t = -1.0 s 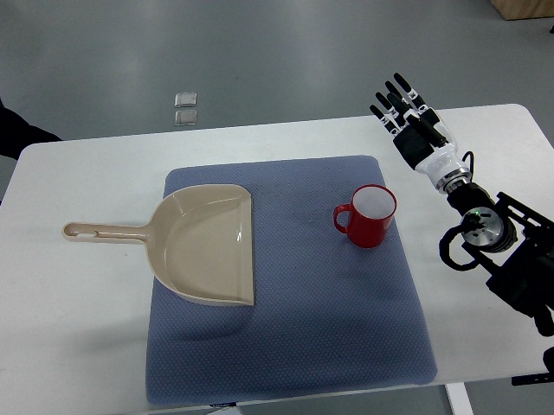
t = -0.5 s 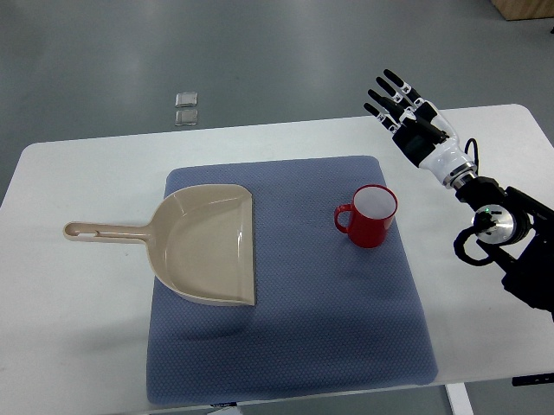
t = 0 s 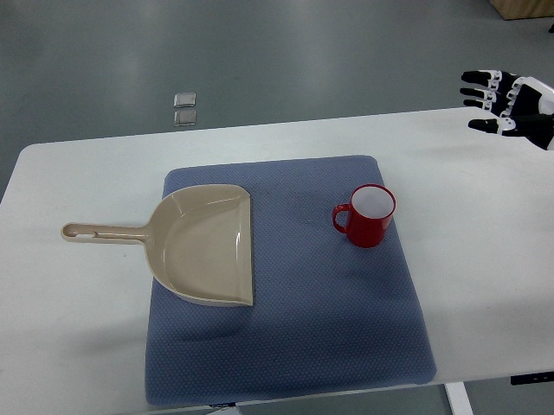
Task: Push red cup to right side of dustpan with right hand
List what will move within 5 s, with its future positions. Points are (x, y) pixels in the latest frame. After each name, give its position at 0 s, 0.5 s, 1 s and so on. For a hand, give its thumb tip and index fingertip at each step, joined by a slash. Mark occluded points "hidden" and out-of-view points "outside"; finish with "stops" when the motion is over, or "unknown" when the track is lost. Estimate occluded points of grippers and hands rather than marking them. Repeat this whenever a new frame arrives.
red cup: (369, 216) (369, 216) (369, 216) (369, 216) (369, 216) (369, 216) (366, 218) (358, 221) (330, 224) (305, 229) (301, 233)
right robot hand: (470, 124)/(463, 77) (437, 171)/(422, 119) (409, 214)/(391, 161) (395, 220)/(383, 169) (388, 220)/(380, 169) (380, 225)/(373, 175) (366, 231)/(360, 181) (347, 237)/(341, 187) (315, 238)/(310, 188) (293, 241)/(288, 190) (286, 248)/(281, 196)

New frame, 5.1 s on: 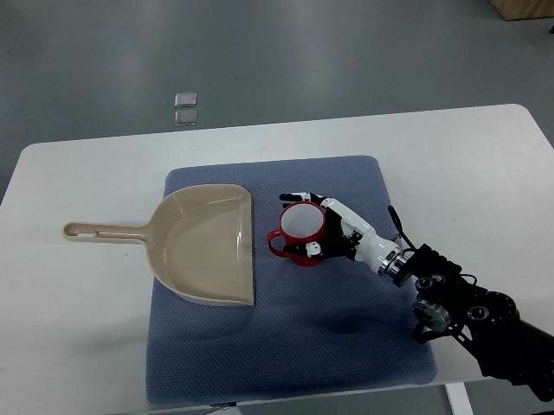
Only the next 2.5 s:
red cup: (300, 234) (279, 245) stops
right robot hand: (285, 249)/(280, 197) (262, 262)/(256, 209) (258, 259)/(255, 205) (275, 230)/(273, 179) (293, 202)/(292, 153) (306, 179)/(306, 131)

